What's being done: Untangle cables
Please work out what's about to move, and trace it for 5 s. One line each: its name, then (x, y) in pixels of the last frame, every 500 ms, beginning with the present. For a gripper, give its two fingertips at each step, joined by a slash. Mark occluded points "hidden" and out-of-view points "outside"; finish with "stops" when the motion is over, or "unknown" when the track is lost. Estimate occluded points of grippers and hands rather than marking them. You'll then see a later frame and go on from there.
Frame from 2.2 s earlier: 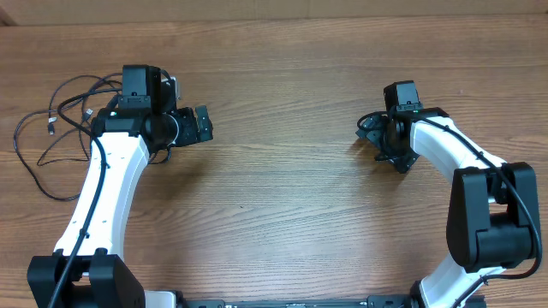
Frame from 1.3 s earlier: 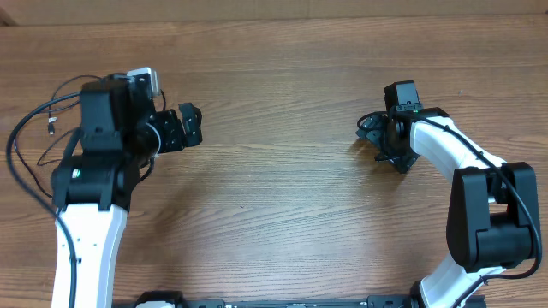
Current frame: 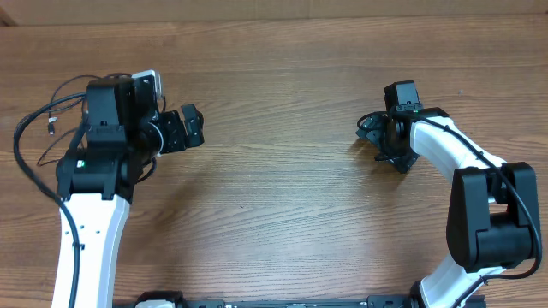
robot's left gripper: (156, 126)/(199, 116) (130, 132)/(182, 126) (132, 140)/(183, 134) (136, 180)/(187, 176) (148, 205)/(195, 200) (156, 221)/(200, 218) (156, 209)/(200, 209) (132, 168)/(185, 178) (153, 169)/(199, 176) (165, 179)/(206, 183) (165, 179)/(206, 183)

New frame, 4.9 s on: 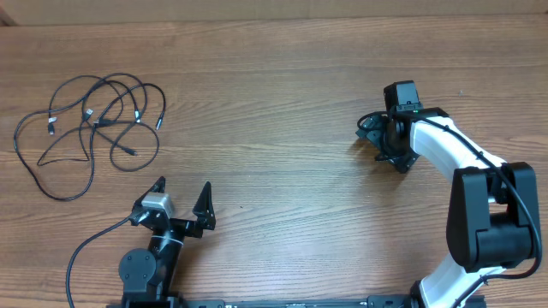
robot's left gripper: (165, 179)/(206, 183) (165, 179)/(206, 182) (144, 183)/(188, 178) stops

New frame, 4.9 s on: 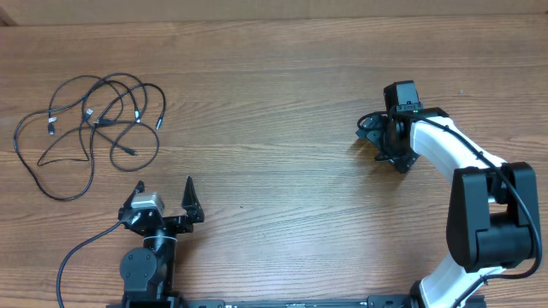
robot's right gripper: (366, 135)/(394, 160) (365, 135)/(394, 160) (365, 135)/(394, 160) (365, 135)/(394, 160) (365, 135)/(394, 160) (366, 136)/(394, 161) (375, 111)/(404, 139) (394, 89)/(422, 119) (425, 87)/(452, 116) (420, 86)/(447, 116) (411, 91)/(439, 121)

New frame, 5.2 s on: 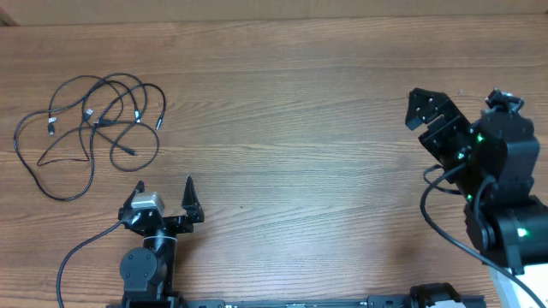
robot's right gripper: (415, 95)/(443, 125) (427, 104)/(454, 133) (427, 112)/(455, 142) (413, 152)/(441, 179) (401, 186)/(428, 210) (395, 199)/(422, 222) (391, 206)/(416, 229) (391, 206)/(416, 229) (393, 202)/(418, 224) (395, 191)/(419, 210) (402, 168)/(423, 178)

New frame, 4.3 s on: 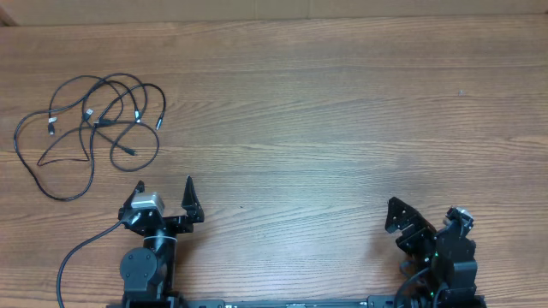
robot's right gripper: (393, 201)/(418, 221) (402, 170)/(423, 182) (402, 167)/(422, 177) (402, 167)/(422, 177) (403, 166)/(423, 175) (406, 164)/(425, 169) (393, 170)/(423, 174) (387, 174)/(431, 170) stops

